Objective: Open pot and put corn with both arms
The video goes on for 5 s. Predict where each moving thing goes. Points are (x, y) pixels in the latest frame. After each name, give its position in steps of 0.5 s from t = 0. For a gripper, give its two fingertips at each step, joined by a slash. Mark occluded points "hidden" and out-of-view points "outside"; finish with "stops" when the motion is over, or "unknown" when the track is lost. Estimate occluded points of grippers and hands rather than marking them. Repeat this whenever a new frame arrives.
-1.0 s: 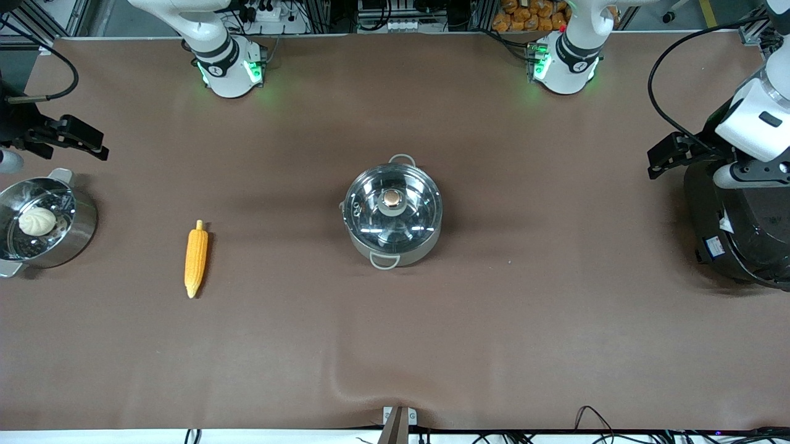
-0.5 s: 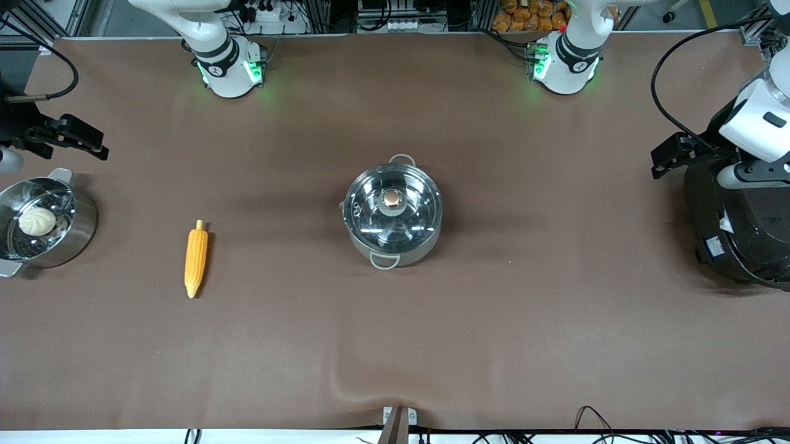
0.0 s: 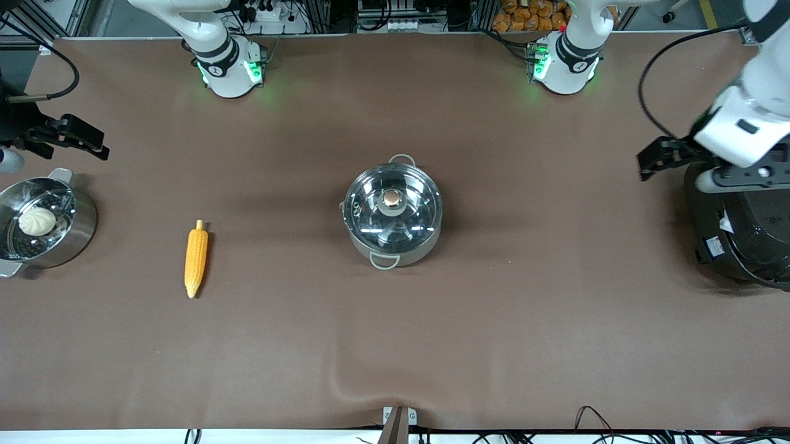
glass pot lid with knob: (393, 206) (393, 206) (393, 206) (393, 206) (393, 206) (393, 206) (393, 206) (407, 201) (529, 207) (566, 217) (568, 230)
yellow corn cob: (195, 258) (195, 258) (195, 258) (195, 258) (195, 258) (195, 258) (195, 258) (195, 258) (195, 258) (242, 243) (309, 222)
robot's left gripper: (641, 178)/(694, 174) (499, 178)/(543, 164) (408, 185)/(446, 170) (385, 199)/(420, 186) (375, 204)/(410, 193) (379, 203)/(404, 195) (382, 202)/(400, 196) (394, 191)/(413, 184) (512, 195)/(535, 188) (588, 223)/(608, 218) (568, 231)/(585, 228)
robot's right gripper: (55, 154)/(106, 156) (54, 157)/(105, 159) (85, 204)/(128, 206) (132, 241)/(169, 239) (150, 246)/(186, 243) (168, 247)/(201, 243) (177, 252)/(208, 249) (180, 255)/(210, 252) (190, 255)/(204, 254) (209, 242)/(221, 240) (280, 214)/(293, 212)

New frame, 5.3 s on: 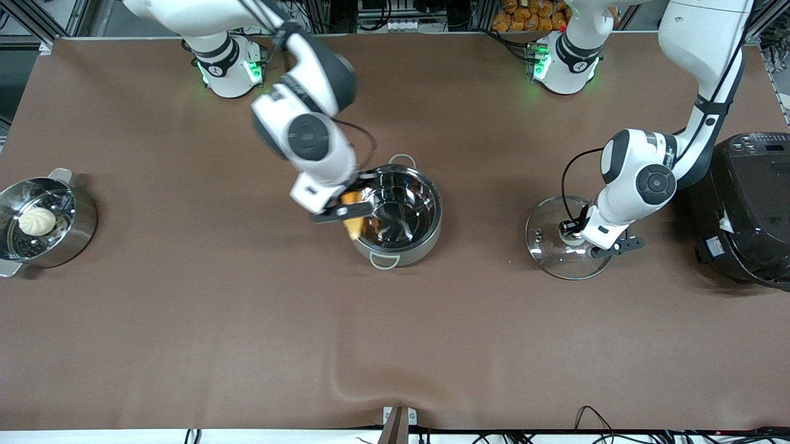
yellow corn cob: (353, 208) (376, 217) (386, 220) (392, 221) (395, 218) stops
robot's left gripper: (566, 234)/(583, 229) (601, 250)/(635, 239) (669, 228)/(713, 212) (682, 218)/(727, 201) (682, 212)/(728, 196) (674, 205)/(725, 195) (638, 197)/(686, 190) (631, 186)/(680, 184) (643, 184)/(694, 182) stops
robot's right gripper: (348, 192)/(361, 189) (367, 204)/(380, 201) (375, 207)/(387, 204) (378, 208)/(390, 205) (373, 212)/(405, 204) (327, 221)/(365, 217) (207, 240)/(249, 233) (134, 225)/(181, 221) (74, 195)/(123, 194) (32, 167)/(85, 165) (29, 161)/(78, 161)

